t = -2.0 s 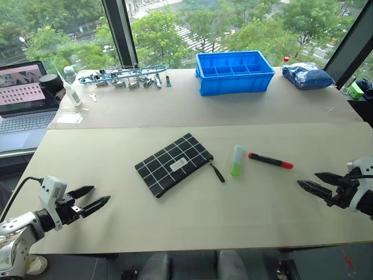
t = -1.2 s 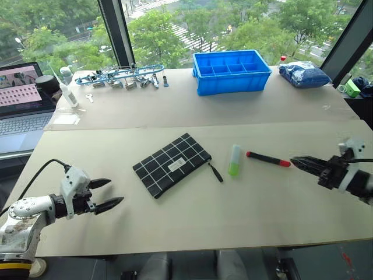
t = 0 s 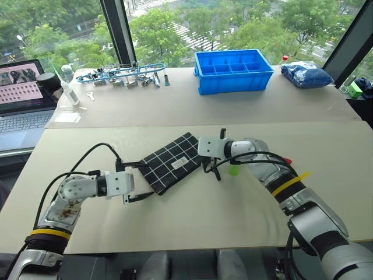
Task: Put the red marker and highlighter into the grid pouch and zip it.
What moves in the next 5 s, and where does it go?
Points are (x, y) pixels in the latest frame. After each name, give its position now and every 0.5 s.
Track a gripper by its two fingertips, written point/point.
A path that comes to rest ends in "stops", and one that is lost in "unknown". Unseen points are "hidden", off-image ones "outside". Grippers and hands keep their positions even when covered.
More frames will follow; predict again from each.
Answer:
black grid pouch: (175, 164) (175, 164) (173, 162) (170, 150) (173, 146) (174, 145) (175, 147) (175, 148) (177, 149) (178, 148) (181, 145)
red and black marker: (270, 157) (269, 155) (268, 154) (268, 154) hidden hidden hidden hidden hidden hidden (265, 152)
left gripper: (149, 165)/(155, 192) (167, 161)/(169, 186) (174, 172)/(175, 178) (163, 154)/(164, 156) (166, 148)/(168, 150) (168, 148)/(170, 150) (170, 148)/(172, 150) (171, 147)/(173, 150) (172, 147)/(174, 149) stops
right gripper: (197, 156)/(196, 158) (198, 156)/(197, 159) (197, 155)/(196, 158) (229, 109)/(217, 120) (214, 138)/(205, 150) (207, 134)/(199, 142) (200, 142)/(197, 145) (187, 155)/(185, 157) (175, 158)/(173, 160) (180, 150)/(174, 162) (273, 132)/(266, 143)

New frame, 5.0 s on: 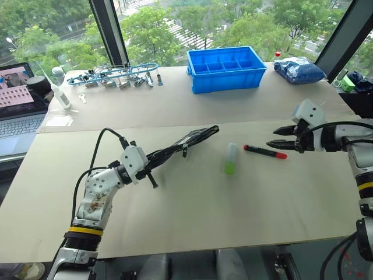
black grid pouch: (181, 145) (180, 146) (180, 146) (185, 149) (187, 148) stops
red and black marker: (265, 152) (266, 153) (265, 154) (267, 110) (242, 136) (240, 136) (237, 137) (214, 146) (201, 149) hidden hidden
left gripper: (175, 147)/(177, 149) (173, 148)/(175, 150) (171, 148)/(173, 150) (178, 149)/(180, 152) (180, 149)/(182, 152) stops
right gripper: (273, 132)/(266, 143) (269, 146)/(263, 155) (266, 152)/(263, 157) (268, 107)/(265, 114) (238, 134)/(238, 138) (235, 135)/(236, 139) (233, 135)/(234, 139) (210, 144)/(212, 149) (195, 145)/(196, 152) (202, 144)/(201, 153) (227, 143)/(220, 151)

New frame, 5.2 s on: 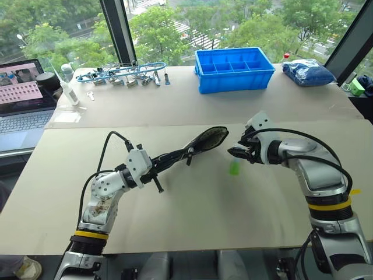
green highlighter: (236, 160) (236, 160) (239, 160) (243, 157) (246, 156) (246, 156) (250, 146) (246, 131) (228, 136) (212, 143) (210, 145)
right gripper: (237, 142)/(227, 150) (242, 151)/(229, 158) (243, 155)/(230, 161) (244, 151)/(233, 157) (249, 146)/(237, 152) (248, 149)/(238, 155) (251, 142)/(243, 148) (248, 126)/(244, 137) (228, 129)/(228, 142) (209, 136)/(213, 150) (208, 138)/(212, 151)

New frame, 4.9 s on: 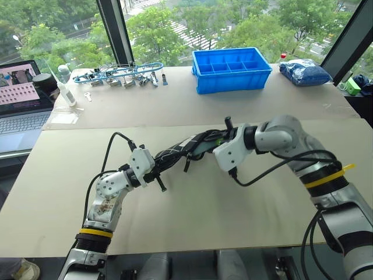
right gripper: (207, 138)/(212, 151) (212, 135)/(216, 148) (209, 136)/(213, 148) (204, 137)/(209, 150) (206, 141)/(209, 157) (212, 145)/(212, 166) (218, 150)/(214, 175) (237, 134)/(232, 146) (238, 135)/(235, 139) (215, 145)/(214, 149) (209, 138)/(205, 144)

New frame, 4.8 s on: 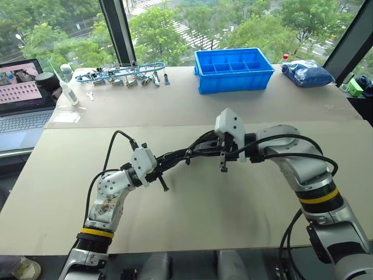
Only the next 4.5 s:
black grid pouch: (194, 150) (194, 149) (197, 149) (197, 148) (197, 148) (201, 152) (203, 152) (219, 167) (216, 169) (208, 167)
left gripper: (186, 150)/(188, 153) (185, 151)/(187, 153) (187, 149)/(189, 152) (188, 149)/(190, 152) (188, 150)/(190, 152) (193, 152)/(194, 155) (195, 153)/(196, 155) (207, 171)/(207, 173) (185, 164)/(190, 174) (145, 163)/(156, 177)
right gripper: (194, 149)/(192, 152) (231, 121)/(225, 132) (199, 146)/(192, 160) (185, 157)/(178, 168) (184, 160)/(181, 164) (237, 145)/(236, 148) (274, 144)/(268, 150) (279, 162)/(271, 171) (285, 160)/(277, 168) (289, 152)/(280, 158)

